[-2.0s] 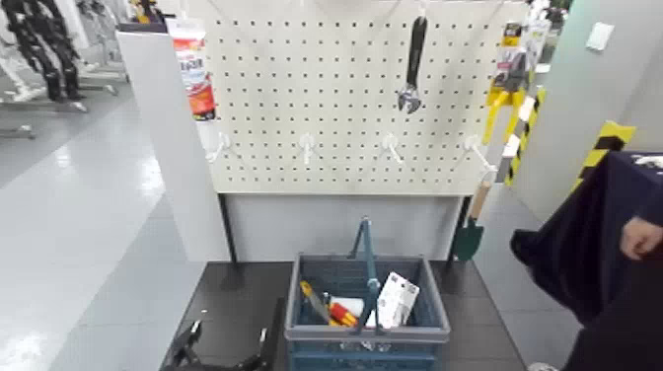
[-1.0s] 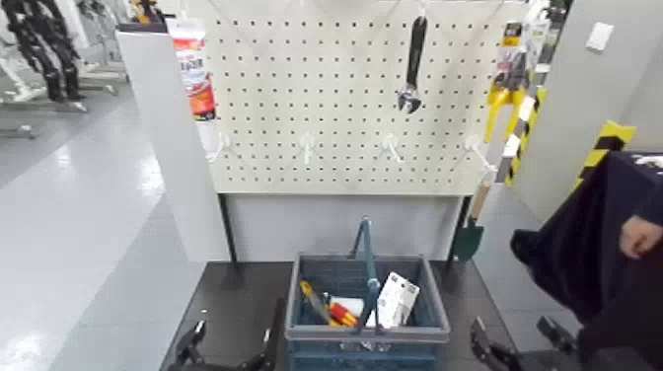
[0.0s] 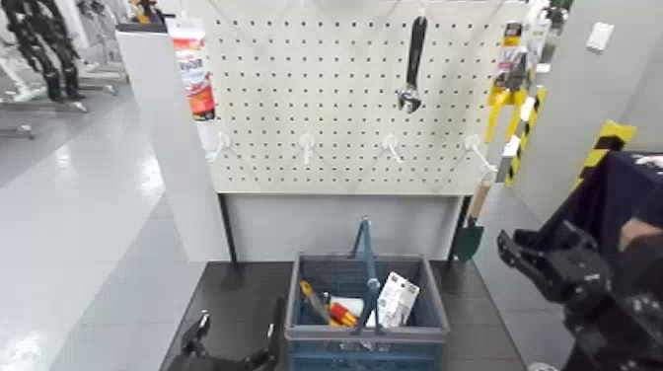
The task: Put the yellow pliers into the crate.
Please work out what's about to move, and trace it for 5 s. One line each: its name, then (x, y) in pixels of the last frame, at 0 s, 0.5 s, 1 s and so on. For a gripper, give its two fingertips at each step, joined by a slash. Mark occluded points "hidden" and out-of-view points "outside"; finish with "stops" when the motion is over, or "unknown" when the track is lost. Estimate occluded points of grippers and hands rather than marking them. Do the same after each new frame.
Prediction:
yellow pliers on packaging card: (515, 78) (515, 78) (515, 78) (515, 78) (515, 78) (515, 78) (514, 77) (513, 74) (514, 67) (509, 61) (493, 65)
robot's left gripper: (205, 325)/(269, 332) (208, 322)/(271, 330) (212, 320)/(275, 329) (217, 317)/(279, 326) (221, 313)/(283, 323) (224, 309)/(285, 320) stops
robot's right gripper: (501, 243)/(563, 231) (514, 193)/(574, 178) (525, 152)/(580, 136) (524, 122)/(568, 107) (514, 100)/(547, 87) (506, 89)/(534, 77) (496, 79)/(512, 72) (495, 68)/(497, 67) (494, 64)/(495, 64) (501, 47)/(503, 45) (478, 52)/(480, 50)

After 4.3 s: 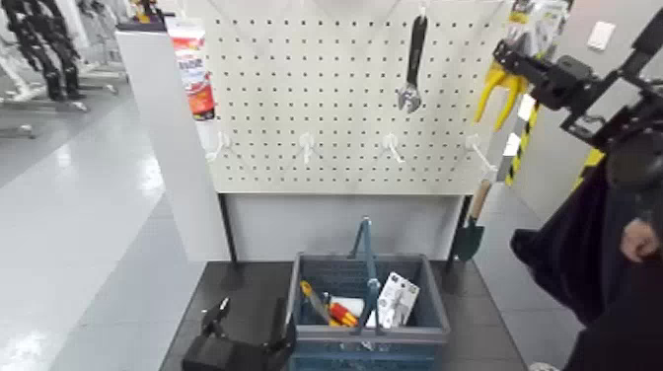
yellow pliers on packaging card: (515, 59) (499, 63) (476, 84) (443, 134) (425, 184) (416, 220) (408, 251) (407, 270) (400, 293) (399, 292) (398, 287)
robot's right gripper: (498, 53)/(499, 52) (493, 47)/(495, 46) (451, 76)/(453, 75) (425, 125)/(426, 125) (406, 175)/(407, 174) (400, 213)/(401, 212) (393, 242)/(395, 240) (393, 260)/(395, 258) (389, 268)/(406, 255) (395, 264)/(421, 243) (416, 274)/(464, 258)

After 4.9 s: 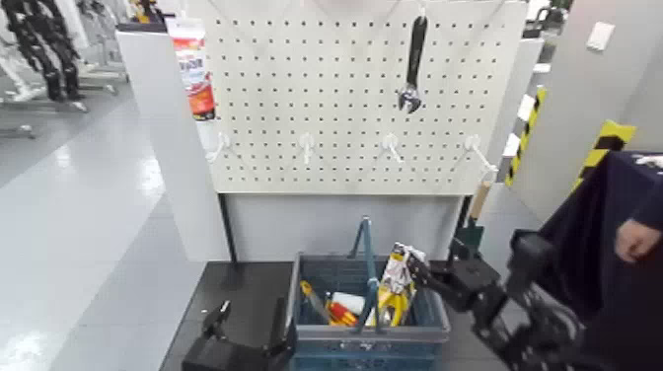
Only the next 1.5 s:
robot's left gripper: (226, 310)/(287, 322) (219, 315)/(281, 326) (213, 318)/(275, 327) (213, 318)/(275, 327)
robot's right gripper: (411, 265)/(455, 247) (441, 334)/(503, 320) outside/(522, 366) outside

